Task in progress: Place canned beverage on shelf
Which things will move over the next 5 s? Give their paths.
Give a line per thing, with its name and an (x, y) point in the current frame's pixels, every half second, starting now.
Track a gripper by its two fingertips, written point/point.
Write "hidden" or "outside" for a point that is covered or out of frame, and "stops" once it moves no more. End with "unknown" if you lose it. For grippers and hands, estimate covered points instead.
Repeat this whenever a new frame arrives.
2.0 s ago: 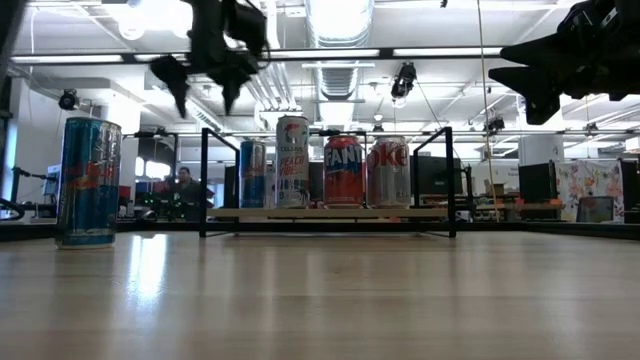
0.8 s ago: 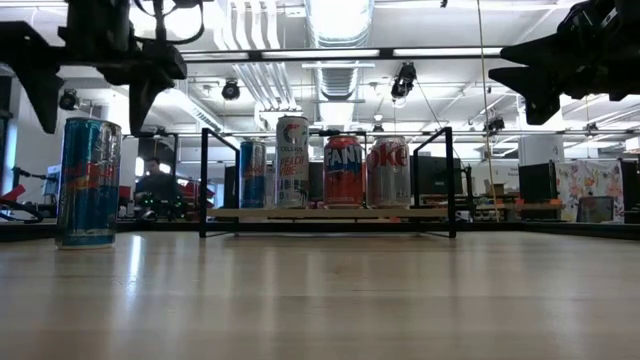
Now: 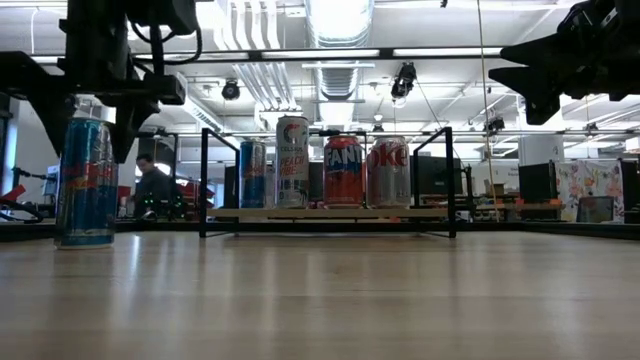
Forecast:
blue Red Bull can: (87, 183) (116, 164) (185, 115) (213, 134) (233, 148) (238, 152) (242, 157) (244, 162) (243, 166) stops
robot's left gripper: (72, 163)/(119, 163) (97, 150)/(133, 148) (175, 103)/(200, 100) (214, 122)/(239, 118) (224, 136)/(245, 133) (231, 140)/(250, 137) (236, 155)/(254, 152) (236, 151)/(254, 149) (236, 155)/(254, 153) stops

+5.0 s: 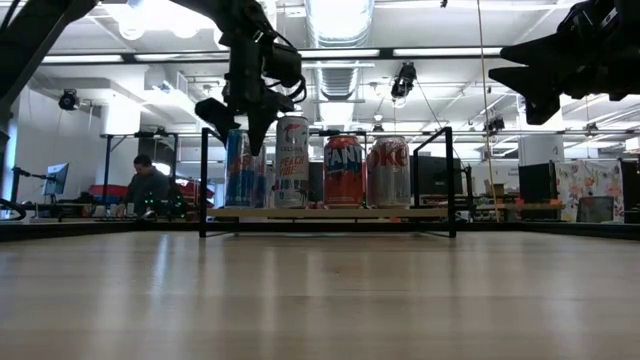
robot's left gripper: (234, 158)/(252, 156) (236, 158)/(257, 156) (228, 153)/(254, 151) (214, 126)/(240, 121) (182, 88)/(211, 81) (166, 91)/(196, 80) (288, 64)/(309, 54) (263, 60)/(279, 44) (209, 86)/(220, 67) (182, 92)/(189, 75) (171, 108)/(177, 92)

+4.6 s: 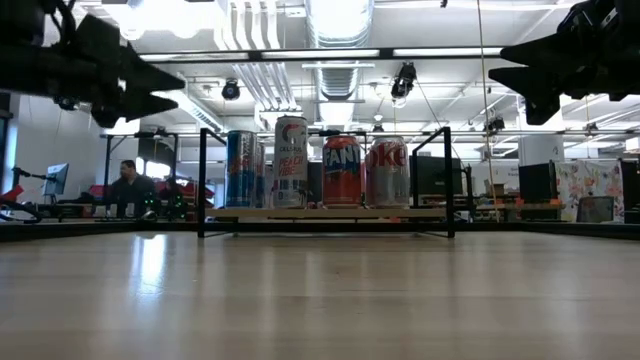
robot's left gripper: (179, 100)/(185, 83) (168, 109)/(174, 95) (163, 110)/(171, 99) stops
robot's right gripper: (496, 72)/(487, 88) (496, 72)/(487, 88) (496, 72)/(487, 88) (496, 72)/(487, 88) (496, 72)/(487, 88) (496, 54)/(489, 71) (487, 70)/(489, 83) (487, 78)/(490, 89) stops

